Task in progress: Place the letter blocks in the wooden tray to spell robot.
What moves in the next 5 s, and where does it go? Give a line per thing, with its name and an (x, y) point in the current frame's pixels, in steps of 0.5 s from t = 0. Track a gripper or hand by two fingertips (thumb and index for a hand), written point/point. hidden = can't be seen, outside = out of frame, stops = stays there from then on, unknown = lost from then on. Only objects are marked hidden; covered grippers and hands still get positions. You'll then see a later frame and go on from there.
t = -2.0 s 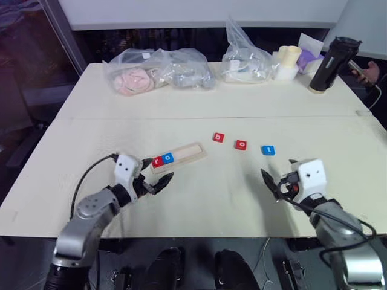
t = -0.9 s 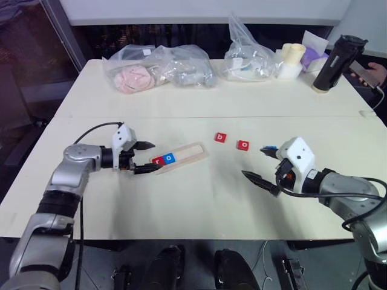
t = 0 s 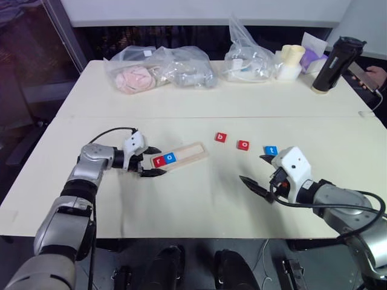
wooden tray: (180, 158) (180, 158) (183, 158) (203, 176) (215, 192) (218, 196) (218, 196) (217, 195) (217, 195) (215, 194) (211, 194)
red letter r block: (158, 161) (159, 161) (163, 161) (183, 175) (194, 188) (198, 192) (198, 190) (198, 185) (198, 185) (197, 184) (193, 184)
blue letter o block: (169, 158) (170, 158) (177, 158) (197, 174) (207, 189) (210, 192) (210, 192) (210, 190) (210, 190) (209, 189) (205, 188)
left gripper: (162, 152)/(167, 172) (162, 152)/(169, 173) (164, 155)/(170, 173) (186, 166)/(187, 188) (197, 179)/(195, 202) (200, 182)/(198, 207) (199, 179)/(200, 206) (194, 165)/(199, 192) (186, 152)/(193, 176) (180, 150)/(187, 175) (178, 160)/(182, 188)
right gripper: (239, 176)/(259, 156) (238, 176)/(258, 156) (236, 174)/(256, 154) (236, 172)/(256, 152) (236, 174)/(256, 154) (236, 175)/(256, 155) (235, 174)/(255, 154) (230, 172)/(250, 151) (221, 169)/(240, 149) (217, 158)/(235, 141) (209, 139)/(227, 127)
human hand: (365, 72)/(353, 77) (368, 74)/(353, 78) (366, 73)/(353, 79) (363, 73)/(350, 79) (363, 72)/(349, 79) (363, 74)/(351, 80) (365, 75)/(350, 80) (362, 73)/(349, 78) (362, 72)/(349, 78) (359, 73)/(347, 77) (353, 69)/(342, 75)

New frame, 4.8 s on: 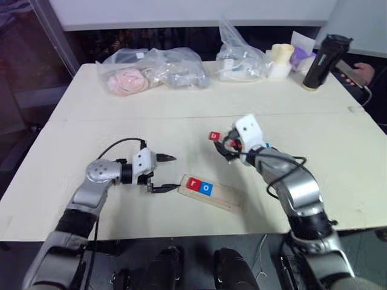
red letter b block: (214, 136) (213, 136) hidden hidden (278, 182) (276, 185) (277, 187) (268, 185) (251, 181) (235, 187) (226, 193)
left gripper: (177, 158)/(181, 185) (179, 163)/(183, 192) (178, 162)/(184, 190) (178, 161)/(184, 190) (179, 164)/(184, 193) stops
right gripper: (213, 141)/(231, 129) (201, 135)/(221, 125) (204, 138)/(218, 130) (216, 146)/(226, 138) (257, 173)/(267, 166) (268, 177)/(280, 164) (271, 187)/(280, 165) (265, 194)/(271, 172) (249, 189)/(254, 173) (232, 194)/(238, 181) (223, 199)/(229, 186)
human hand: (353, 70)/(342, 75) (353, 68)/(342, 75) (353, 69)/(341, 76) (353, 69)/(341, 76) (353, 68)/(343, 75) (353, 68)/(345, 75) (353, 69)/(346, 76) (355, 70)/(348, 77) (358, 72)/(351, 78) stops

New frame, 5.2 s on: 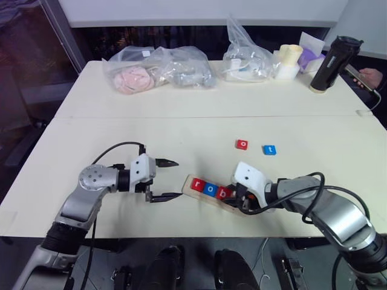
wooden tray: (215, 195) (215, 195) (215, 195) (215, 195) (215, 195) (215, 195) (216, 190) (221, 183) stops
red letter r block: (198, 185) (198, 185) (198, 185) (198, 185) (198, 185) (198, 185) (198, 181) (203, 175) stops
blue letter o block: (210, 190) (210, 190) (210, 190) (210, 190) (210, 190) (210, 190) (210, 185) (216, 179) stops
red letter b block: (224, 193) (223, 193) (222, 194) (222, 193) (223, 193) (223, 193) (222, 188) (227, 182) stops
right gripper: (221, 200)/(227, 187) (220, 199)/(227, 186) (219, 200)/(226, 187) (217, 203)/(226, 184) (225, 199)/(236, 175) (241, 197)/(253, 175) (243, 191)/(255, 171) (247, 184)/(258, 167) (244, 180)/(256, 157) (233, 188)/(246, 166) (229, 165)/(244, 149)

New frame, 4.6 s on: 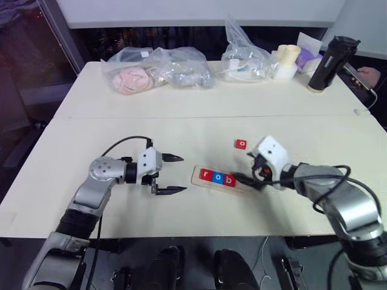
red letter o block: (241, 144) (238, 144) (236, 143) (247, 149) (271, 164) (272, 182) (273, 182) (272, 181) (262, 179) (241, 180) (242, 184)
right gripper: (231, 174)/(247, 154) (229, 163)/(244, 148) (227, 151)/(241, 141) (241, 152)/(251, 144) (266, 166)/(277, 156) (266, 178)/(279, 160) (271, 192)/(276, 167) (270, 194)/(273, 171) (260, 186)/(263, 173) (239, 187)/(242, 174) (240, 191)/(243, 177)

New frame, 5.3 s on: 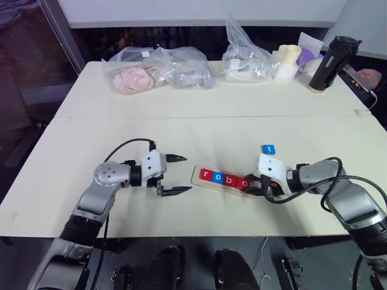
red letter o block: (243, 184) (243, 184) (243, 184) (244, 184) (244, 184) (244, 182) (243, 182) (243, 182) (242, 181) (238, 180) (235, 180)
right gripper: (241, 190)/(244, 177) (241, 192)/(244, 170) (241, 191)/(246, 166) (240, 190)/(246, 165) (240, 192)/(245, 167) (239, 187)/(246, 163) (247, 182)/(256, 159) (251, 181)/(260, 159) (249, 182)/(257, 159) (245, 181)/(252, 158) (241, 178)/(248, 156)

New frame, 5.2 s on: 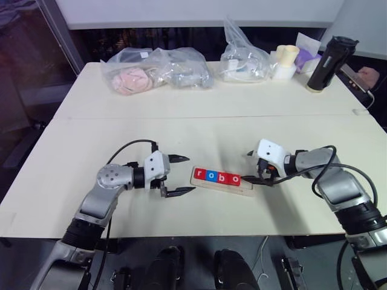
blue letter t block: hidden hidden hidden (267, 149) (267, 149) (268, 149) (266, 149) (270, 156) (275, 174) (276, 185) (275, 185)
right gripper: (240, 177)/(247, 155) (237, 176)/(242, 153) (247, 178)/(255, 155) (252, 156)/(266, 140) (256, 148)/(272, 137) (257, 151)/(274, 138) (260, 151)/(273, 141) (266, 160)/(276, 153) (267, 176)/(280, 165) (269, 187)/(282, 171) (280, 197)/(284, 172)

